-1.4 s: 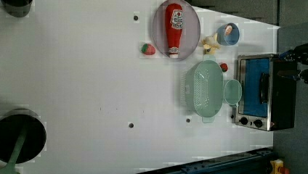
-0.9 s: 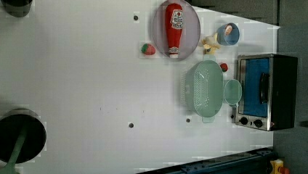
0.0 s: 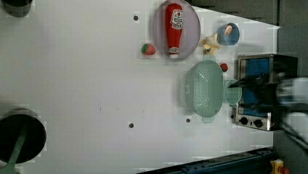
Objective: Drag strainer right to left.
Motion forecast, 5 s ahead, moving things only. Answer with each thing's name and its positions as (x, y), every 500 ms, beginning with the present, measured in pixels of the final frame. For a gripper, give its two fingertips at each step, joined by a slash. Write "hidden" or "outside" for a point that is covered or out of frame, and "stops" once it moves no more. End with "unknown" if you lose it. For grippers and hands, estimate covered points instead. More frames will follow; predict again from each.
green oval strainer: (205, 88) (205, 88) (205, 88) (198, 89) (190, 90) (179, 93) (168, 92) (155, 88) (143, 84) (133, 84) (119, 88)
black robot gripper: (228, 87)/(238, 106) (205, 85)/(212, 104) (194, 74)/(195, 94) (187, 78)/(189, 100) (178, 81)/(180, 105) (165, 84)/(167, 109) (154, 78)/(151, 103) (140, 73)/(138, 100) (126, 71)/(125, 99) (113, 72)/(113, 99) (99, 79)/(100, 105)

